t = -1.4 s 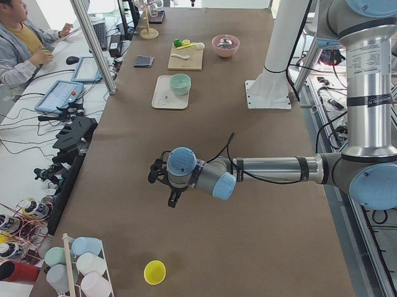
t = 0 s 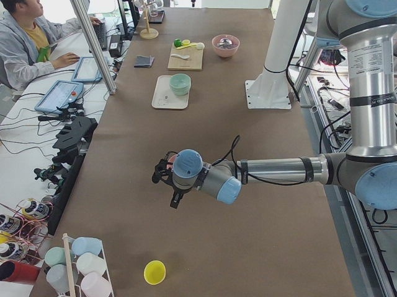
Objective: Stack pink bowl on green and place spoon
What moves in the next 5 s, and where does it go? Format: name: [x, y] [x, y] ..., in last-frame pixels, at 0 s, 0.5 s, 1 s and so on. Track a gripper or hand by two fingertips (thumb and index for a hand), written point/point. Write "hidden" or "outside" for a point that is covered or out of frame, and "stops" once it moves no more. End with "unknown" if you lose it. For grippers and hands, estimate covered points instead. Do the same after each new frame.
small pink bowl: [181, 169] [181, 169] [181, 169] [181, 169] [179, 164] [174, 148] [172, 110] [174, 77] [181, 74] [180, 76] [180, 79]
left gripper: [172, 207]/[176, 208] [172, 200]/[176, 202] [172, 194]/[176, 195] [171, 188]/[175, 189] [168, 178]/[172, 179] [163, 160]/[166, 162] [163, 119]/[166, 120] [168, 83]/[171, 85] [176, 80]/[179, 82] [175, 82]/[178, 84] [175, 85]/[178, 87]
right gripper: [192, 6]/[194, 6] [193, 7]/[194, 7] [193, 9]/[194, 9] [193, 10]/[194, 10] [192, 13]/[194, 13] [191, 14]/[193, 14] [189, 24]/[191, 24] [188, 37]/[189, 37] [187, 43]/[189, 43] [183, 46]/[185, 46] [179, 50]/[181, 50]
hand on the right: [95, 23]/[101, 22] [94, 21]/[100, 20] [93, 19]/[100, 19] [95, 21]/[102, 22] [98, 27]/[106, 27] [98, 26]/[105, 27] [97, 26]/[104, 27] [97, 27]/[104, 27] [97, 27]/[105, 27] [92, 30]/[98, 31] [87, 33]/[92, 35]

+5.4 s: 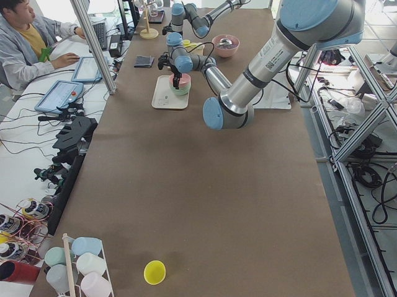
left gripper: [174, 87]/[178, 89] [175, 91]/[179, 93] [176, 94]/[180, 96] [172, 102]/[176, 104] [166, 112]/[170, 114] [159, 130]/[164, 132] [151, 160]/[157, 161] [159, 178]/[164, 179] [167, 196]/[172, 197] [170, 201]/[174, 202] [170, 201]/[174, 202]
right gripper: [176, 53]/[178, 53] [174, 54]/[177, 54] [173, 56]/[175, 56] [172, 57]/[175, 58] [172, 58]/[175, 58] [175, 46]/[178, 46] [182, 16]/[184, 16] [185, 12]/[186, 12] [187, 7]/[189, 7] stops
hand on the left: [73, 56]/[79, 58] [73, 56]/[79, 58] [73, 56]/[79, 58] [73, 56]/[79, 58] [73, 56]/[79, 58] [73, 56]/[79, 58] [73, 56]/[79, 58] [73, 56]/[79, 58] [73, 56]/[79, 58] [66, 55]/[72, 58] [57, 54]/[62, 57]
hand on the right: [82, 36]/[86, 39] [82, 36]/[86, 39] [82, 36]/[86, 40] [82, 37]/[86, 40] [82, 37]/[86, 40] [82, 37]/[86, 40] [82, 37]/[86, 40] [82, 37]/[86, 40] [82, 37]/[86, 40] [74, 36]/[78, 39] [63, 33]/[67, 37]

